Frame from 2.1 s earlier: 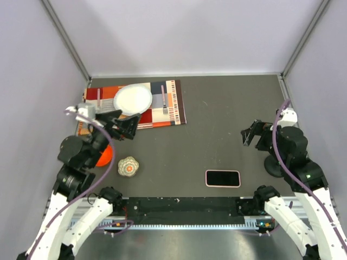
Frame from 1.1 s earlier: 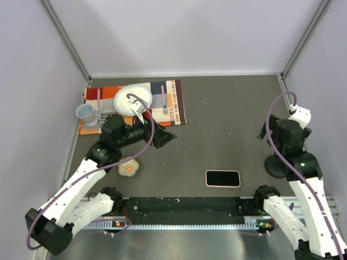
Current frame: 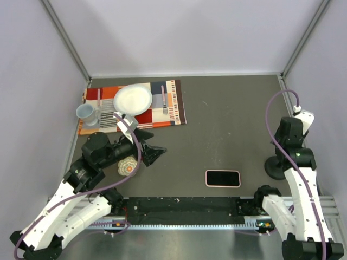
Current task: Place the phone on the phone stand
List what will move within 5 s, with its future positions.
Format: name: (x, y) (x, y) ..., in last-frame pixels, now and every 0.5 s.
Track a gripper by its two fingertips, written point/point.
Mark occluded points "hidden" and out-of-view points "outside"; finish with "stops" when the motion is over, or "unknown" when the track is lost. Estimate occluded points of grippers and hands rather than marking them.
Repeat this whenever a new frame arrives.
black phone stand: (279, 163) (273, 151) (266, 138) (217, 135) (199, 145) (196, 147) (196, 147) (195, 147) (194, 147) (195, 146) (195, 145)
robot's left gripper: (154, 135)/(166, 148) (154, 136)/(166, 150) (155, 137)/(167, 150) (154, 137)/(167, 149) (155, 137)/(168, 149) (158, 139)/(170, 150) (173, 124)/(184, 134) (172, 133)/(183, 142) stops
robot's right gripper: (281, 138)/(290, 142) (277, 135)/(285, 137) (255, 122)/(261, 122) (207, 133)/(209, 130) (190, 142)/(191, 139) (195, 130)/(208, 121) (196, 139)/(211, 137) (201, 139)/(204, 139) (204, 136)/(205, 136) (205, 135)/(205, 135) (199, 135)/(216, 133)

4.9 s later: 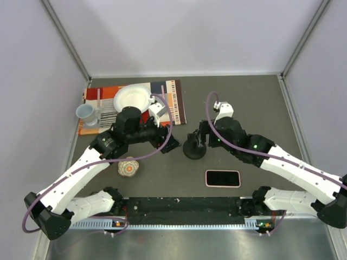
pink-cased phone: (223, 179) (223, 179) (223, 179) (223, 179) (223, 179) (223, 179) (223, 179) (222, 178) (222, 176) (223, 164) (223, 163)
robot's right gripper: (197, 136)/(214, 133) (206, 137)/(224, 135) (222, 140)/(241, 147) (232, 159)/(246, 175) (223, 170)/(235, 187) (226, 171)/(234, 189) (227, 170)/(235, 189) (225, 170)/(232, 187) (225, 170)/(231, 185) (223, 155)/(235, 166) (216, 153)/(230, 165)

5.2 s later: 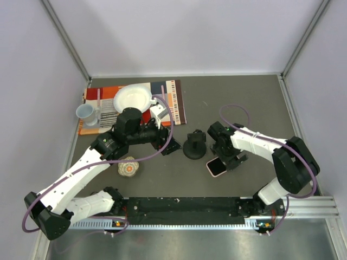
pink-cased phone: (223, 164) (223, 164) (223, 164) (223, 164) (223, 164) (226, 163) (230, 153) (232, 131) (232, 116) (229, 116) (213, 121)
robot's left gripper: (173, 135)/(182, 146) (173, 136)/(182, 146) (173, 136)/(182, 146) (173, 136)/(183, 146) (172, 135)/(182, 145) (171, 134)/(182, 144) (169, 131)/(180, 142) (181, 126)/(191, 136) (208, 121)/(219, 130) (223, 125)/(226, 127) (205, 130)/(206, 131)
robot's right gripper: (216, 154)/(228, 169) (220, 155)/(231, 171) (220, 158)/(230, 173) (220, 158)/(228, 172) (221, 160)/(227, 170) (223, 159)/(231, 170) (226, 152)/(237, 161) (228, 132)/(242, 135) (225, 113)/(238, 113) (222, 116)/(233, 117) (218, 123)/(234, 120)

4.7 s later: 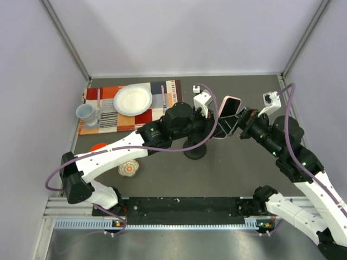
pink-cased phone: (227, 118) (202, 123) (192, 140) (188, 149) (188, 151) (188, 150) (188, 150) (197, 146) (232, 136) (249, 136) (240, 142)
robot's left gripper: (221, 126)/(222, 127) (197, 133)/(198, 134) (187, 148)/(187, 149) (183, 158)/(183, 159) (183, 159)/(183, 160) (183, 159)/(183, 160) (184, 159)/(183, 160) (183, 152)/(184, 160) (177, 131)/(183, 135) (182, 136)/(189, 138) (186, 135)/(191, 137)
robot's right gripper: (218, 119)/(233, 119) (214, 131)/(230, 123) (206, 140)/(212, 125) (201, 141)/(200, 132) (194, 142)/(194, 138) (192, 142)/(192, 139) (191, 145)/(191, 142) (193, 141)/(193, 140) (244, 127)/(246, 126) (253, 133)/(255, 133) (245, 138)/(247, 137)

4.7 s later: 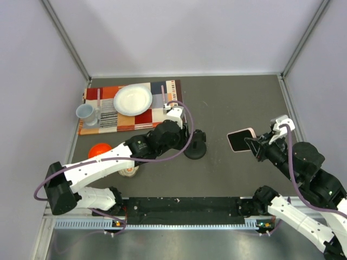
pink-cased phone: (242, 140) (237, 143) (227, 148) (227, 151) (227, 153) (225, 154) (224, 155) (222, 156) (217, 159) (198, 158) (188, 155)
black phone stand: (195, 145) (197, 147) (200, 150) (202, 156) (202, 158) (202, 158) (202, 158) (202, 158) (202, 158) (203, 160) (203, 161)
robot's left gripper: (184, 137)/(190, 138) (187, 135)/(191, 136) (191, 137)/(191, 137) (193, 141)/(199, 147) (190, 140)/(194, 144) (192, 143)/(195, 147) (191, 143)/(194, 147) (191, 144)/(194, 147) (192, 143)/(192, 143) (191, 145)/(191, 145) (191, 146)/(191, 146)
robot's right gripper: (246, 137)/(248, 136) (242, 138)/(243, 138) (231, 145)/(232, 143) (229, 147)/(230, 146) (230, 149)/(232, 148) (229, 150)/(230, 149) (228, 151)/(229, 149) (227, 150)/(228, 149) (220, 155)/(221, 153) (200, 155)/(200, 153) (190, 152)/(189, 150)

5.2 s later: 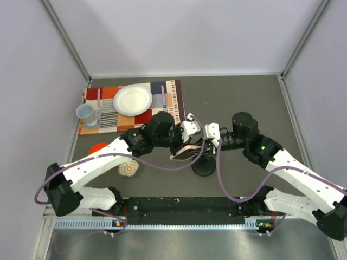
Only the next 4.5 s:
pink-cased phone: (187, 153) (189, 153) (190, 153) (188, 150) (189, 149) (189, 150) (192, 148) (197, 149) (202, 157) (203, 159)
black phone stand: (203, 161) (201, 160) (196, 159) (193, 156) (194, 155) (194, 156) (196, 157) (199, 158) (201, 164) (201, 166)
robot's left gripper: (190, 147)/(190, 147) (189, 145)/(189, 145) (186, 145)/(186, 145) (179, 141)/(179, 141) (177, 139)/(177, 139) (176, 143)/(176, 143) (158, 130)/(171, 135) (169, 132)/(184, 141) (190, 138)/(198, 147) (184, 144)/(191, 154)
robot's right gripper: (189, 150)/(189, 148) (192, 150)/(192, 148) (196, 149)/(196, 147) (194, 145)/(195, 144) (194, 141)/(196, 140) (193, 143)/(195, 142) (197, 143)/(199, 142) (201, 145)/(204, 145) (211, 160)/(222, 155) (206, 161)/(221, 153)

